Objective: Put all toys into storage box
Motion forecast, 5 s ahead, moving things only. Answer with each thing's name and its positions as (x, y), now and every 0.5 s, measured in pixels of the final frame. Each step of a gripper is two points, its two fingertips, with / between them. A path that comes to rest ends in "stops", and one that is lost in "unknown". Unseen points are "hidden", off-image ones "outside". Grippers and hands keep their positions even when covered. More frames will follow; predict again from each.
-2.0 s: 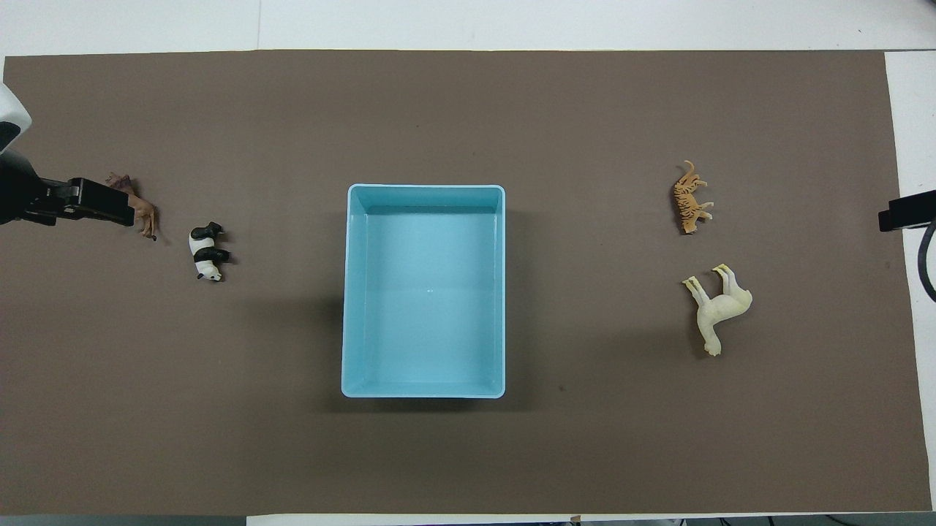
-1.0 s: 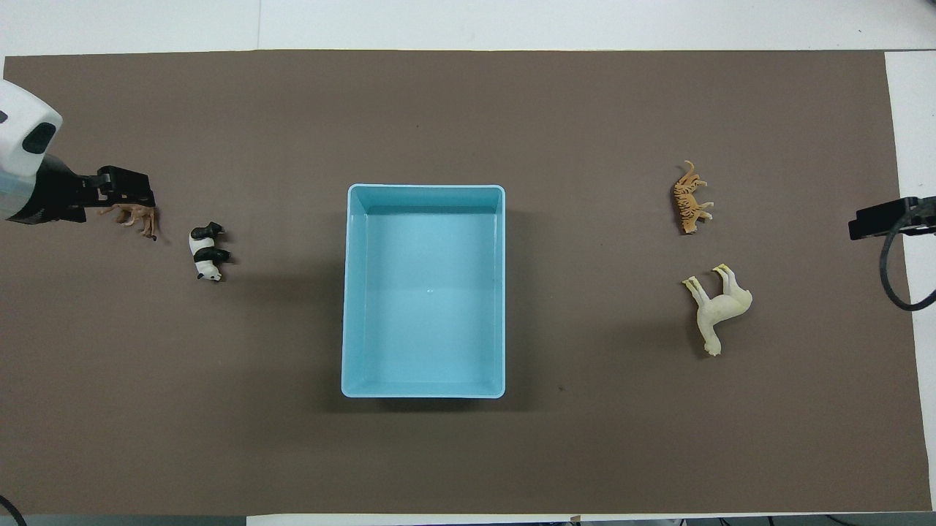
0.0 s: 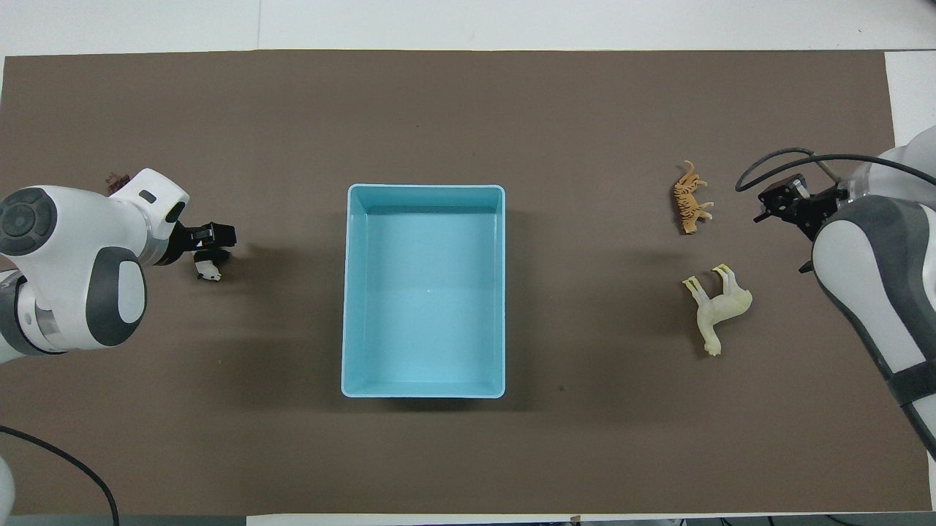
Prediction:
black and white toy panda: (208, 253) (208, 253) (208, 253) (244, 244) (334, 245) (415, 293) (417, 307) stops
cream toy llama: (718, 307) (718, 307) (718, 307) (718, 307) (719, 306) (733, 288) (760, 229) (578, 245) (458, 265) (453, 235) (450, 221)
robot's left gripper: (227, 238)/(176, 247) (233, 245)/(184, 254) (230, 253)/(198, 259) (230, 238)/(199, 247) (370, 233)/(339, 251) (434, 278)/(396, 298) (392, 263)/(335, 292) (164, 226)/(101, 242) (135, 198)/(75, 208) (110, 171)/(61, 198) (126, 184)/(87, 219)
robot's right gripper: (802, 264)/(759, 218) (759, 284)/(727, 238) (743, 308)/(712, 263) (740, 321)/(709, 277) (738, 317)/(714, 283) (745, 297)/(727, 277) (792, 218)/(765, 203) (597, 237)/(571, 220) (486, 259)/(461, 244) (506, 246)/(456, 214) (702, 183)/(635, 174)

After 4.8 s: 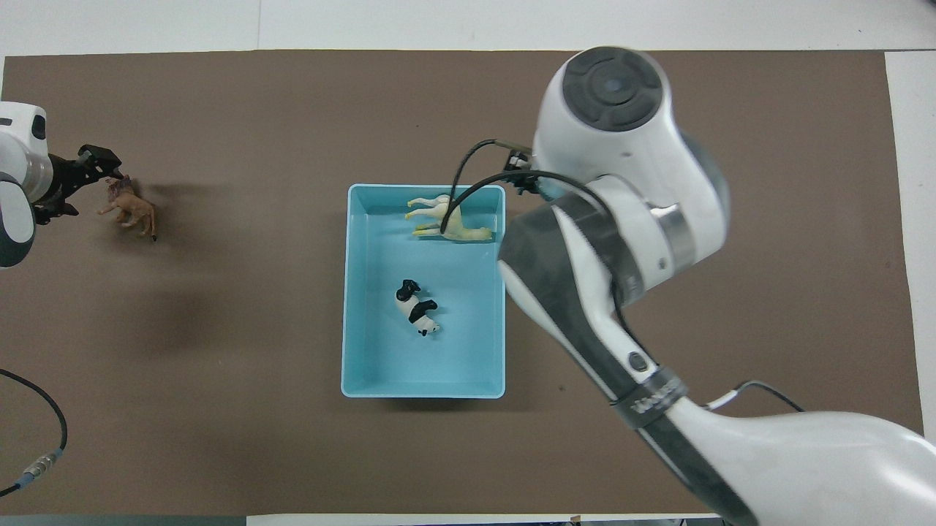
brown toy lion: (132, 206) (132, 206) (131, 208) (166, 193) (304, 212) (404, 254) (404, 266) stops
orange toy tiger: hidden (690, 199) (690, 199) (690, 199) (690, 199) hidden hidden hidden (460, 274) (458, 285) (464, 285)
robot's left gripper: (112, 173)/(70, 207) (130, 188)/(92, 223) (132, 194)/(106, 218) (149, 172)/(120, 197) (341, 187)/(313, 220) (409, 246)/(372, 283) (329, 227)/(281, 274) (144, 250)/(70, 275) (149, 253)/(75, 266) (150, 254)/(76, 257) (152, 246)/(79, 247)
robot's right gripper: (582, 212)/(523, 189) (760, 184)/(698, 184) (737, 206)/(683, 215) (728, 189)/(676, 198) (706, 194)/(659, 202) (685, 200)/(668, 202) (701, 173)/(682, 172) (546, 218)/(525, 214) (467, 254)/(441, 250) (523, 240)/(458, 233) (772, 129)/(695, 132)

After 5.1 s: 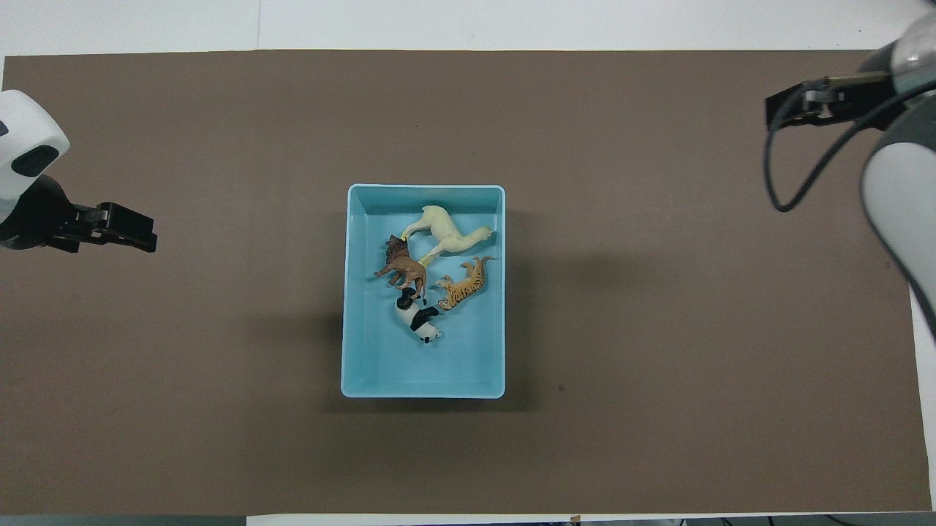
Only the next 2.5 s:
robot's right gripper: (862, 119)/(779, 121) outside/(858, 185) (889, 207)/(812, 211) (872, 210)/(796, 221) (886, 214)/(808, 225) (885, 215)/(807, 224)

